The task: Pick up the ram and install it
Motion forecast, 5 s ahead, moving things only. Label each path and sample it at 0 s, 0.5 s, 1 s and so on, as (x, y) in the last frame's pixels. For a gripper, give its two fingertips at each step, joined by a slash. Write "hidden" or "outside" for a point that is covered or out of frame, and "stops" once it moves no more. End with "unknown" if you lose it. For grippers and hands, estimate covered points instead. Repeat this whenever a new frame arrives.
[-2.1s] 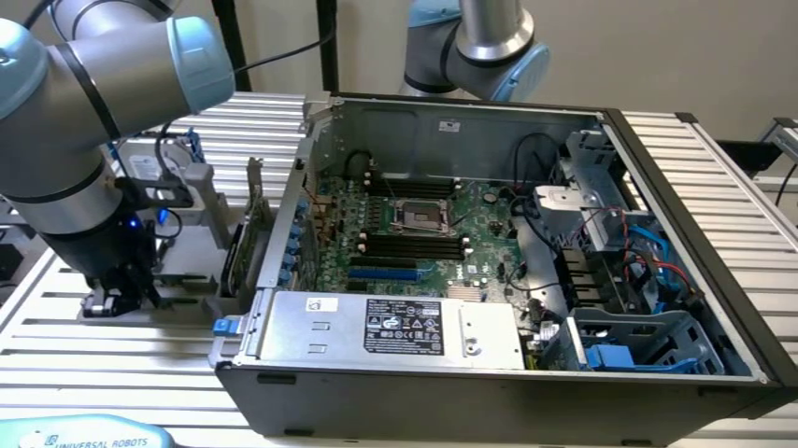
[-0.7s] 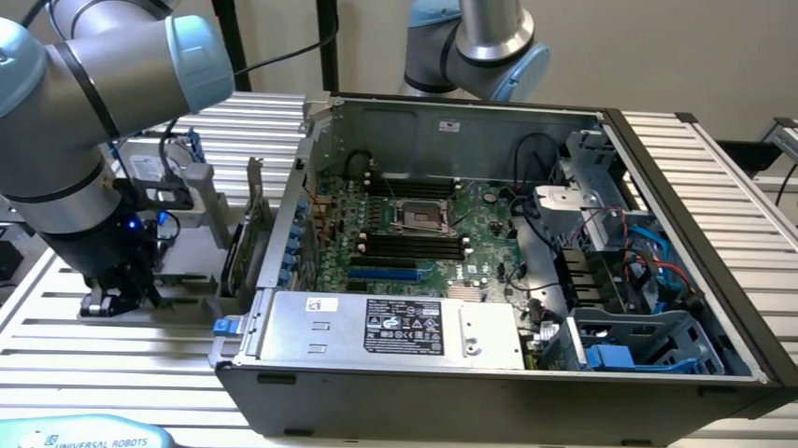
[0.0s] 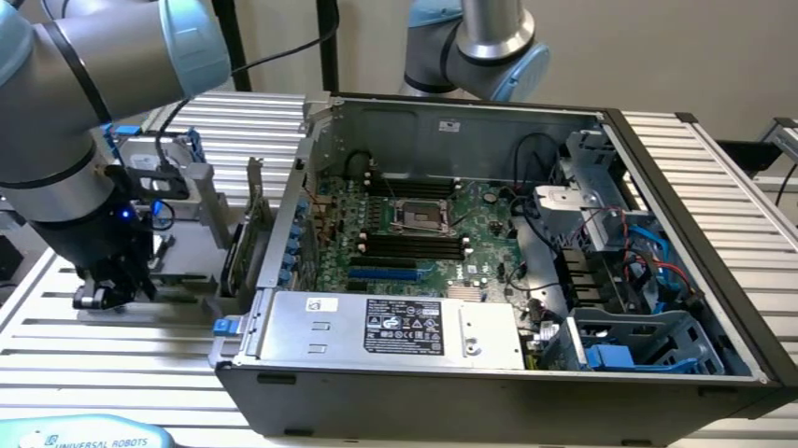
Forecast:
green RAM stick: (141, 295) (134, 286) (130, 275) (130, 263) (130, 251) (130, 239) (130, 227) (139, 209) (153, 192) (175, 182) (197, 175)
gripper: (145, 296)/(144, 299) (140, 288)/(139, 291) (132, 277)/(131, 280) (126, 265)/(124, 268) (120, 252)/(119, 255) (122, 238)/(120, 241) (132, 223)/(131, 226) (147, 207)/(146, 210) (164, 190)/(162, 193) (184, 177)/(182, 180) (208, 172)/(207, 175)

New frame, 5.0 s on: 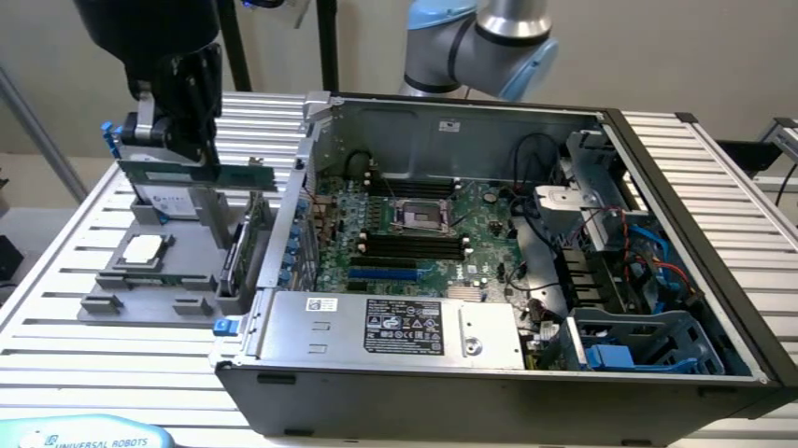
green RAM stick: (197, 175) (223, 175) (249, 174) (276, 172) (302, 171) (329, 169) (352, 166) (371, 162) (382, 157) (393, 154) (403, 152)
gripper: (208, 172)/(207, 175) (233, 171)/(232, 174) (259, 171)/(258, 174) (285, 170)/(284, 173) (311, 169)/(311, 171) (337, 166)/(337, 169) (362, 164)/(361, 166) (380, 159)/(380, 162) (391, 154)/(391, 156) (398, 149)/(398, 152) (407, 146)/(407, 149)

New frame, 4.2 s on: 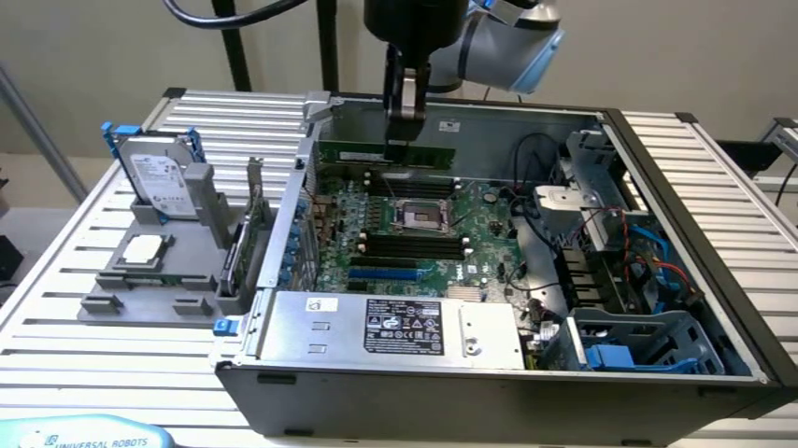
green RAM stick: (387, 156) (397, 154) (407, 152) (417, 150) (421, 150) (421, 151) stops
gripper: (394, 152)/(394, 154) (401, 148)/(401, 150) (410, 146)/(410, 148) (422, 145)/(422, 147) (427, 147)/(427, 149) stops

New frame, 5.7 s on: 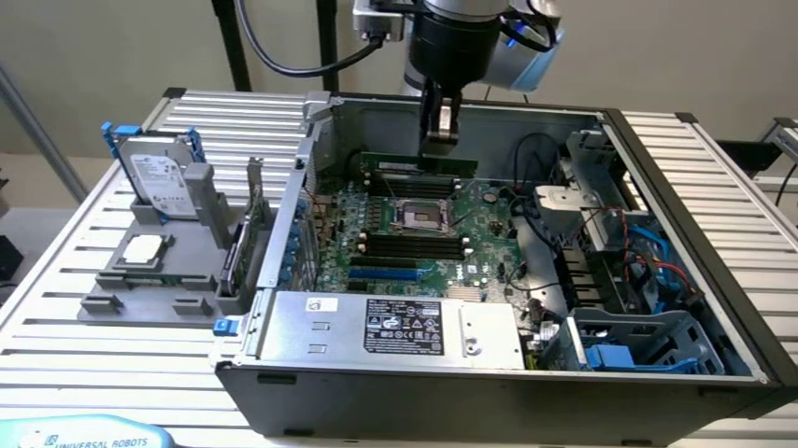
green RAM stick: (419, 165) (418, 172) (418, 178) (418, 184) (418, 189) (419, 194) (420, 200) (420, 206) (420, 211) (420, 217) (419, 225)
gripper: (425, 162)/(425, 164) (424, 168)/(424, 170) (424, 174)/(424, 176) (424, 180)/(424, 182) (424, 186)/(424, 188) (424, 191)/(425, 194) (425, 197)/(425, 199) (425, 203)/(425, 205) (425, 209)/(425, 211) (425, 215)/(426, 217) (426, 221)/(426, 224)

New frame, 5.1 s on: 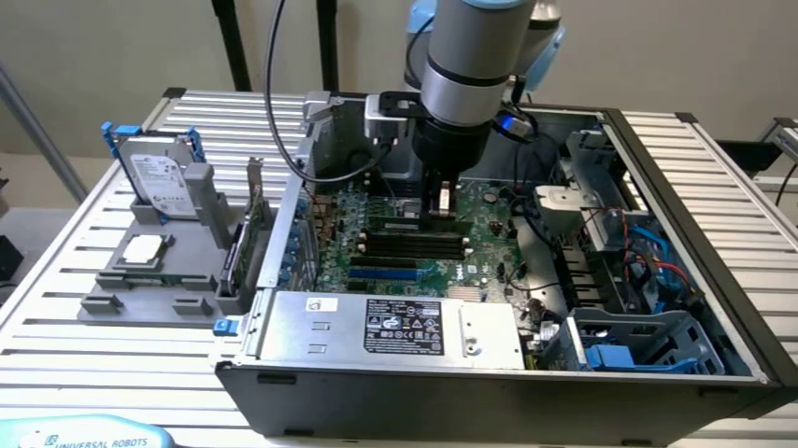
gripper: (426, 223)/(426, 225) (426, 229)/(426, 231) (425, 233)/(425, 235) (424, 237)/(425, 239) stops

